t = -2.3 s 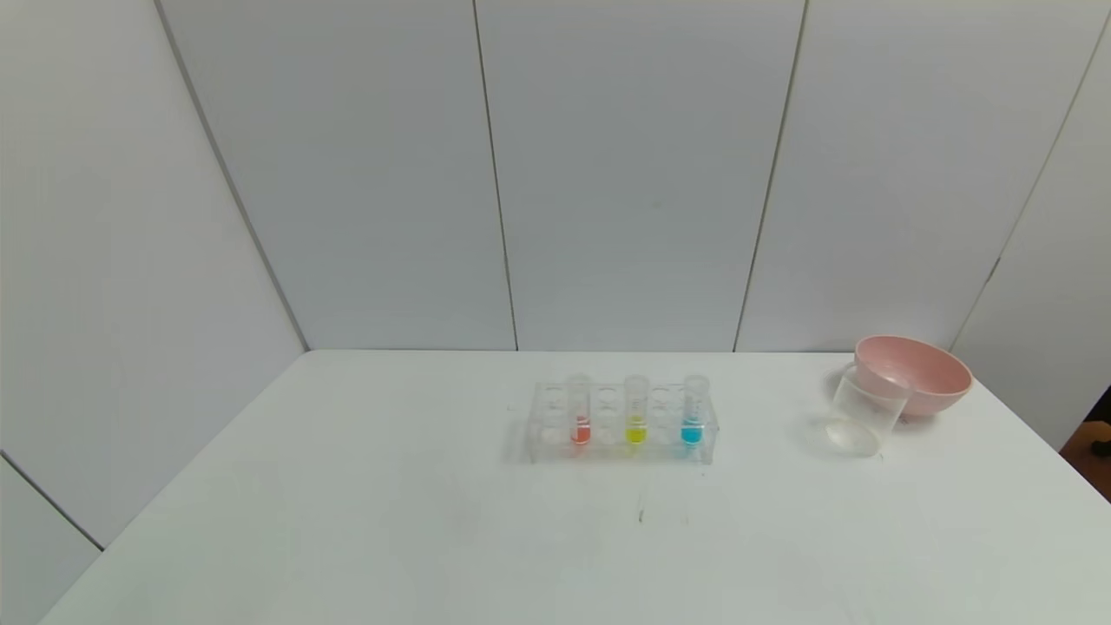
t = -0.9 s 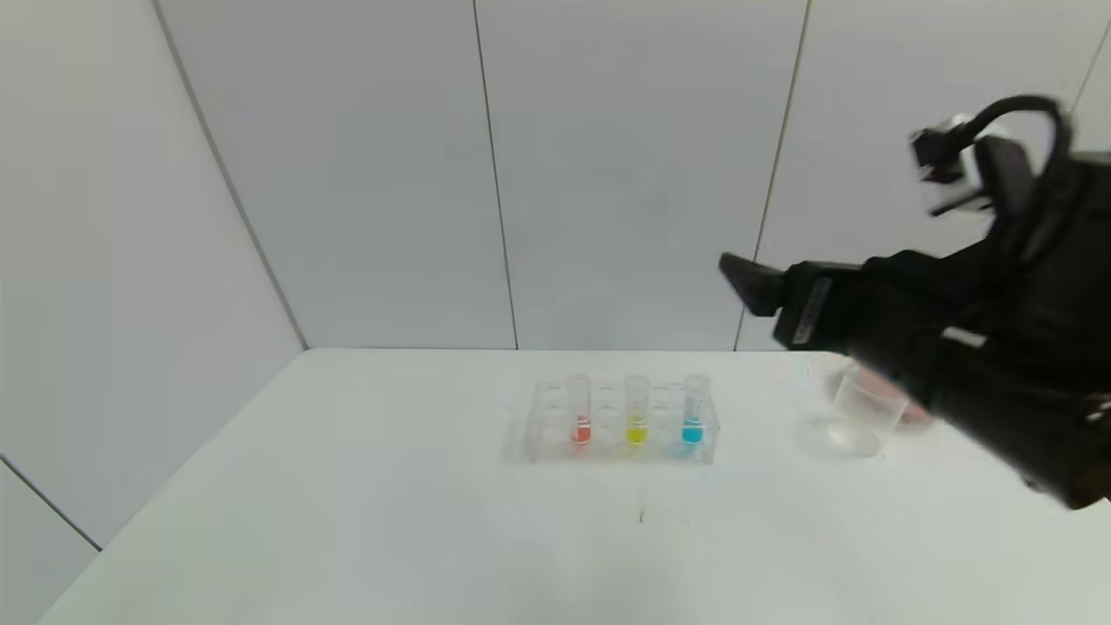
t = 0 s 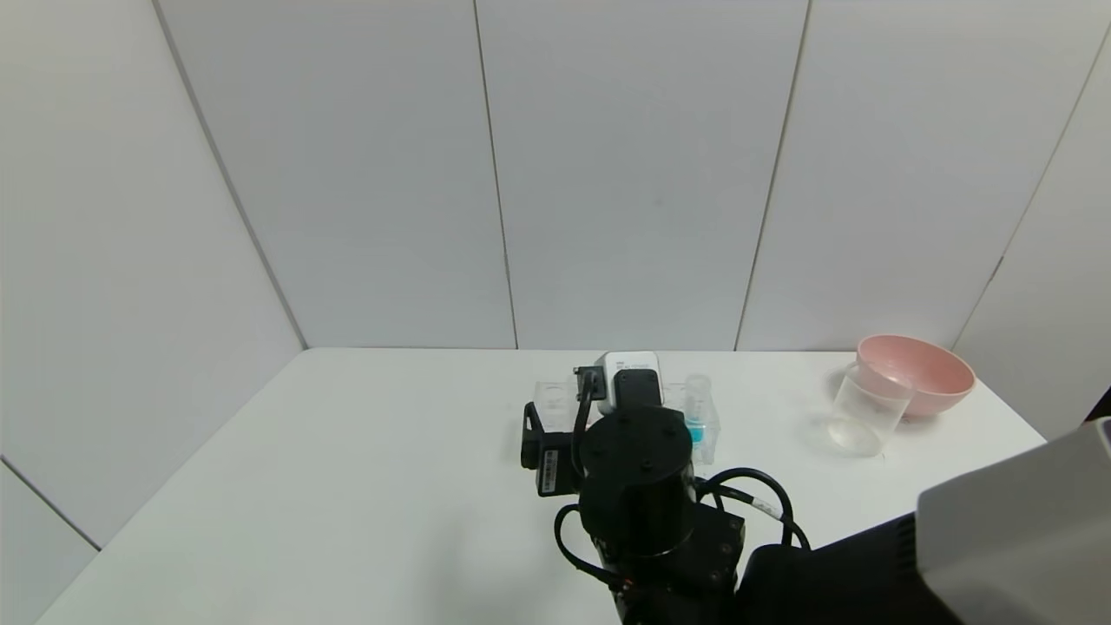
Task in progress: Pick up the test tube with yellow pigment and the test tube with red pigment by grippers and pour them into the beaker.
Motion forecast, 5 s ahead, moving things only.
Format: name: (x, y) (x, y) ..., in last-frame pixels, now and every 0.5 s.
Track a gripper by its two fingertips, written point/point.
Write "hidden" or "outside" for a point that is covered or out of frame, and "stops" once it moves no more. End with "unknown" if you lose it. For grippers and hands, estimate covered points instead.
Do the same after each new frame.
test tube with red pigment: hidden hidden hidden hidden hidden hidden hidden hidden (871, 238) (990, 245) (993, 276)
robot's right gripper: (539, 405)/(630, 402) (539, 410)/(619, 409) (545, 408)/(617, 407) (555, 405)/(599, 403) (568, 404)/(587, 404) (567, 398)/(587, 397) (572, 351)/(592, 350) (630, 279)/(652, 280) (811, 233)/(831, 234) (990, 234)/(1007, 233) (980, 276)/(995, 266)

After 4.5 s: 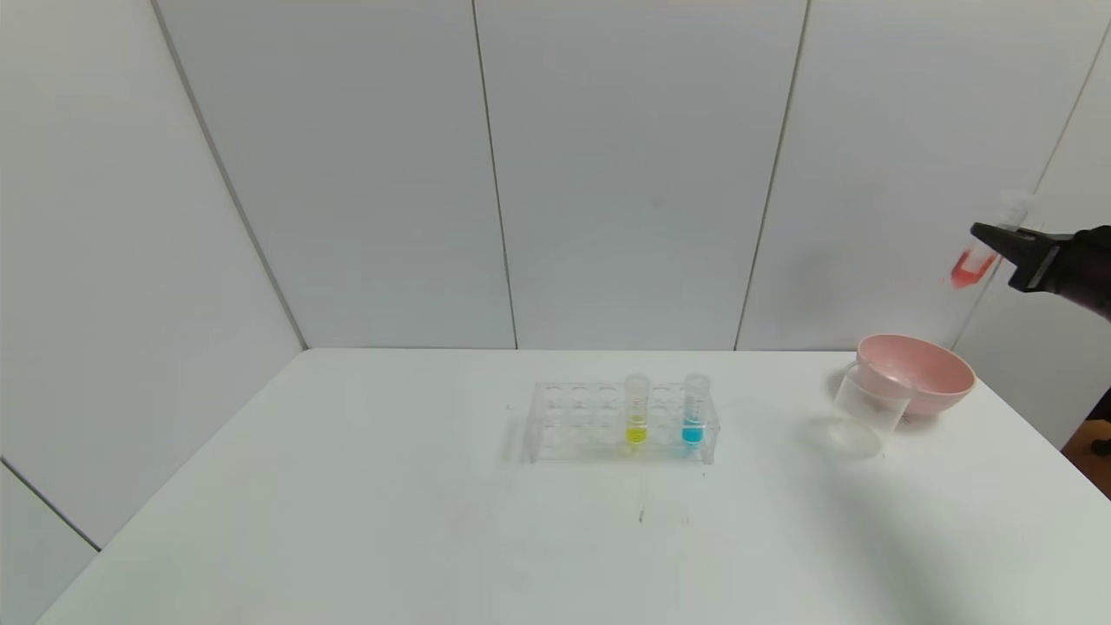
test tube with red pigment: (989, 243) (993, 274) (967, 295) (939, 316) (931, 318) (932, 328) (932, 328) (931, 325) (928, 323) (923, 322) (919, 320)
robot's right gripper: (983, 233)/(1001, 232) (984, 273)/(999, 263) (935, 310)/(948, 294) (923, 325)/(935, 308) (917, 327)/(928, 309) (926, 335)/(934, 316) (922, 336)/(931, 317) (922, 335)/(931, 316) (915, 327)/(923, 308) stops

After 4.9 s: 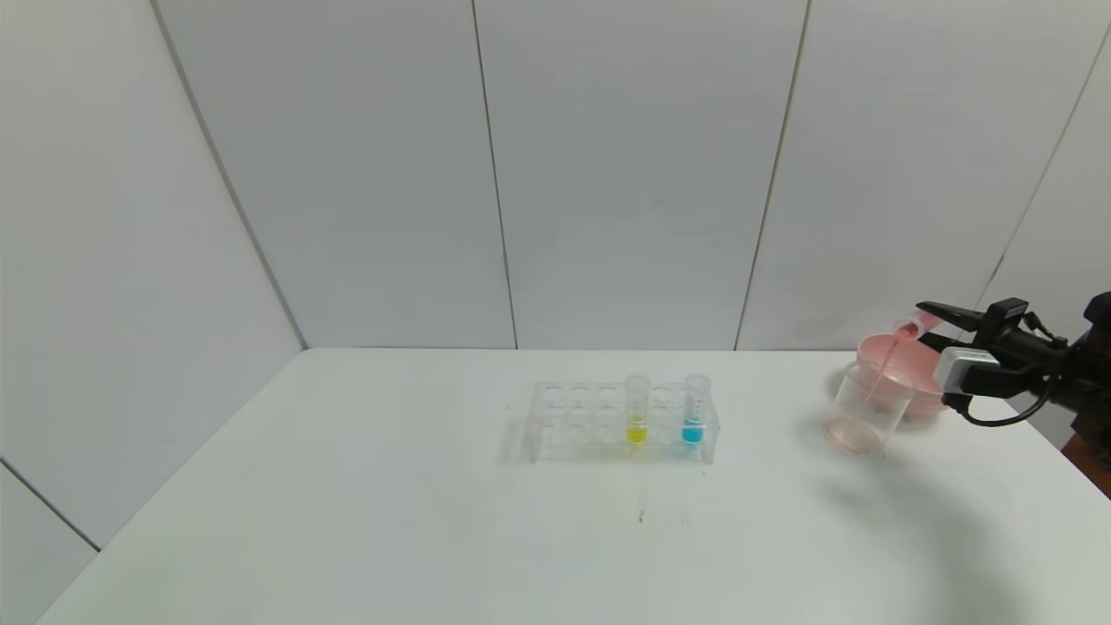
test tube with red pigment: (918, 321) (921, 317) (924, 312) (924, 311) (923, 309) (932, 290) (937, 319) (904, 362) (896, 371) stops
robot's right gripper: (916, 327)/(923, 309) (912, 323)/(919, 305) (914, 321)/(920, 304) (915, 317)/(921, 301) (911, 323)/(921, 306) (918, 281)/(935, 276) (929, 310)/(946, 311) (920, 328)/(955, 331) (932, 294)/(986, 297) (904, 254)/(964, 261) (780, 370)/(852, 354)

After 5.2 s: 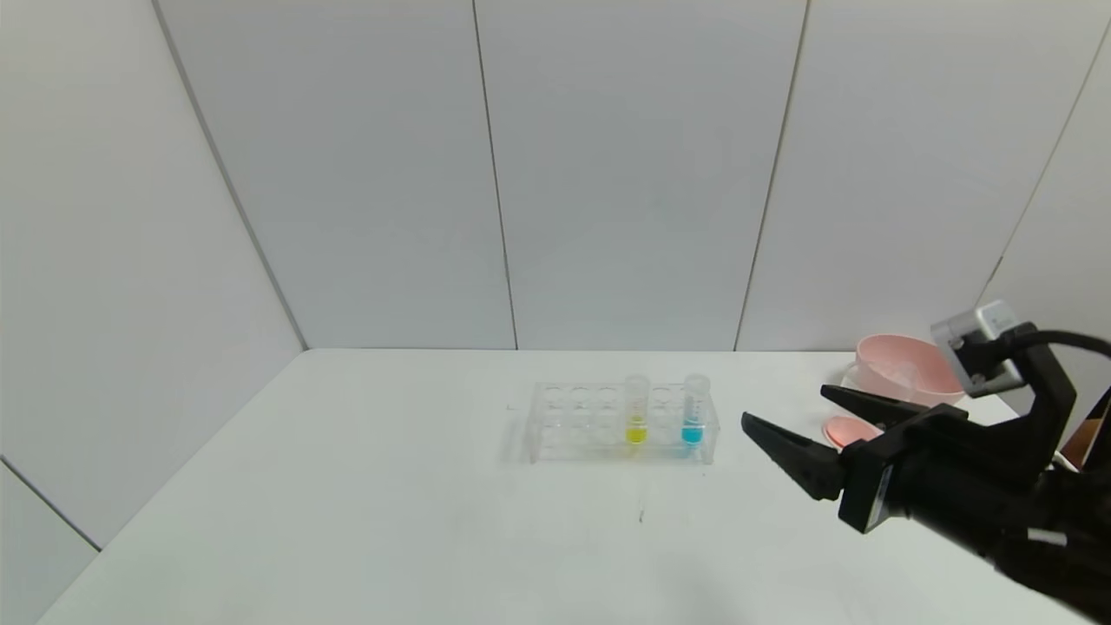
test tube with yellow pigment: (637, 413) (637, 413) (637, 413) (637, 413) (637, 413) (638, 406) (643, 385) (686, 333) (844, 289) (914, 279) (970, 275)
robot's right gripper: (751, 422)/(829, 395) (671, 455)/(755, 433) (610, 434)/(687, 421) (604, 409)/(673, 402) (616, 401)/(655, 397) (627, 399)/(645, 398) (631, 372)/(651, 370) (666, 315)/(687, 314) (822, 267)/(842, 267) (956, 262)/(971, 260) (961, 265)/(978, 251)

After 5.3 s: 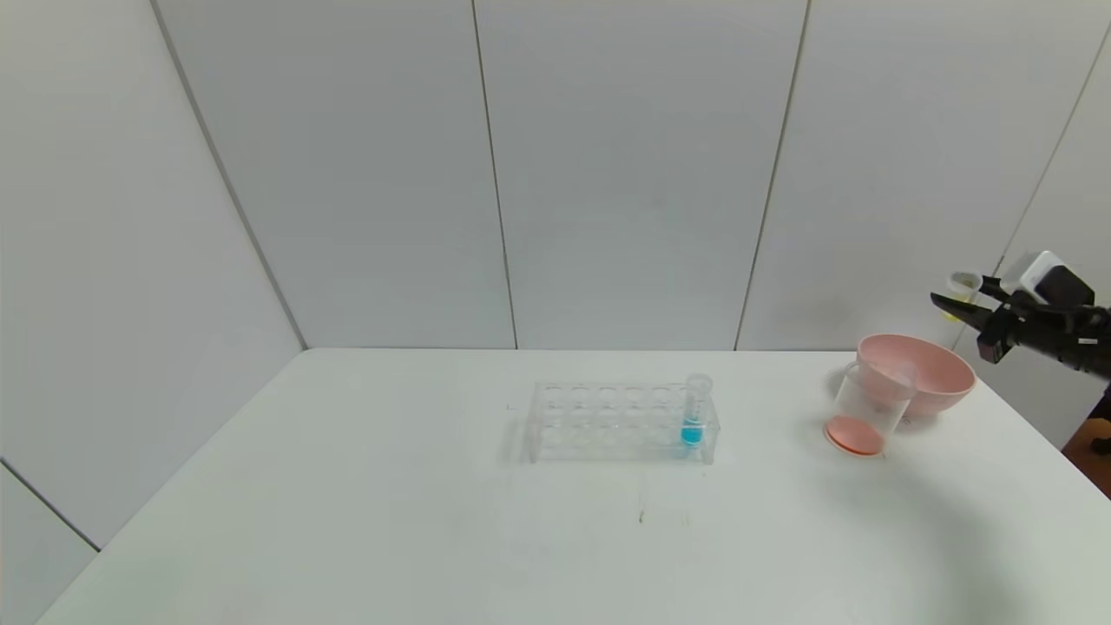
test tube with yellow pigment: (960, 295) (945, 304) (932, 314) (921, 323) (917, 328) (918, 329) (918, 330) (917, 331) (914, 331) (913, 328) (924, 319)
robot's right gripper: (939, 296)/(955, 280) (928, 309)/(941, 290) (912, 316)/(924, 296) (902, 324)/(912, 305) (903, 328)/(913, 310) (906, 328)/(915, 310) (909, 329)/(917, 311) (908, 330)/(916, 312) (903, 330)/(911, 312) (901, 328)/(908, 311) (909, 322)/(915, 306)

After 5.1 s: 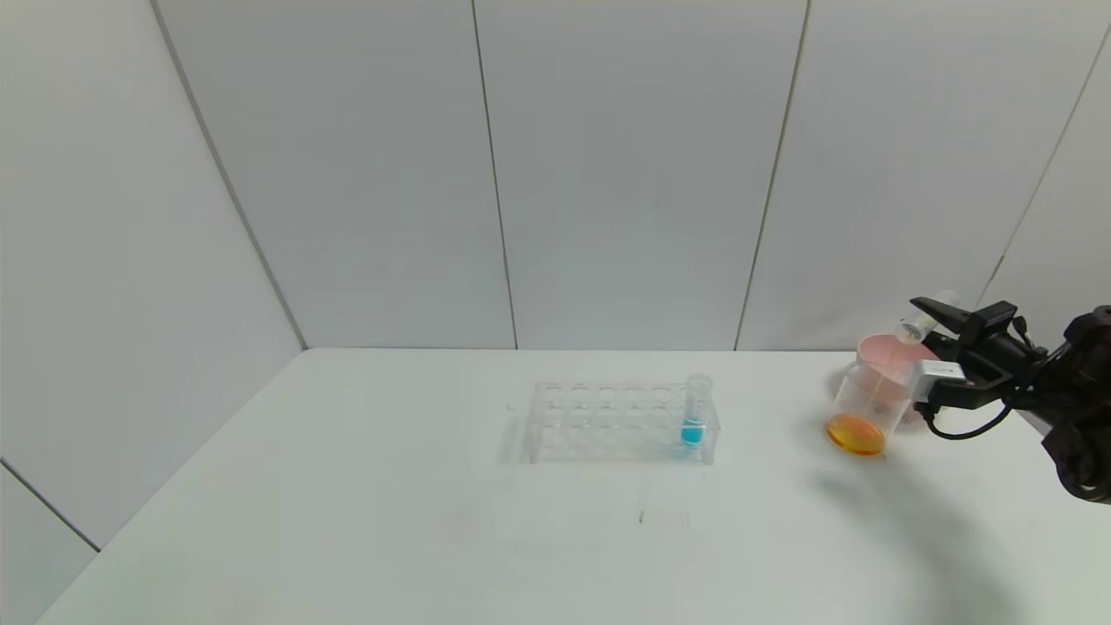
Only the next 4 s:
test tube with yellow pigment: (925, 318) (930, 315) (942, 286) (942, 292) (929, 330) (916, 367) stops
robot's right gripper: (910, 321)/(916, 304) (913, 319)/(919, 302) (922, 289)/(935, 271) (942, 279)/(961, 276) (912, 301)/(937, 301) (909, 299)/(956, 301) (1009, 243)/(1083, 241) outside outside

